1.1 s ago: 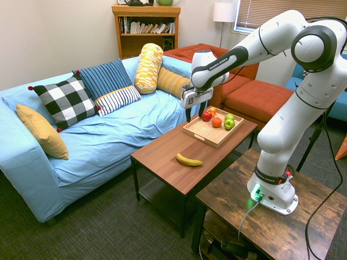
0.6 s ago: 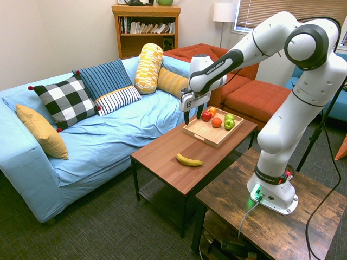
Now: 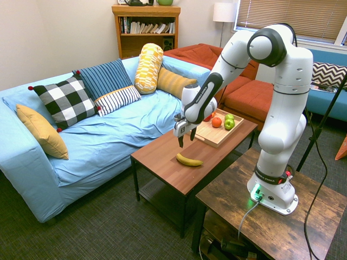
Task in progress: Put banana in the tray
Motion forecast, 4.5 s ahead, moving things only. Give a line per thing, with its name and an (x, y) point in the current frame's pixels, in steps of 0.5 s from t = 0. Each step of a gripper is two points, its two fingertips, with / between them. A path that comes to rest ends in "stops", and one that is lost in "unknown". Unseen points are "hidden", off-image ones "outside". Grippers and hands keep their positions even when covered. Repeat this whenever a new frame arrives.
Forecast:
yellow banana: (189, 161) (189, 161) (189, 161) (189, 161) (189, 161) (195, 146) (205, 124) (209, 121) (210, 127) (210, 132)
robot gripper: (182, 147)/(191, 140) (181, 161)/(191, 154) (179, 166)/(190, 159) (181, 165)/(189, 159) (183, 164)/(187, 160) (188, 149)/(192, 145) (197, 126)/(202, 122) (202, 122)/(207, 119) (203, 128)/(207, 125) (203, 133)/(207, 130)

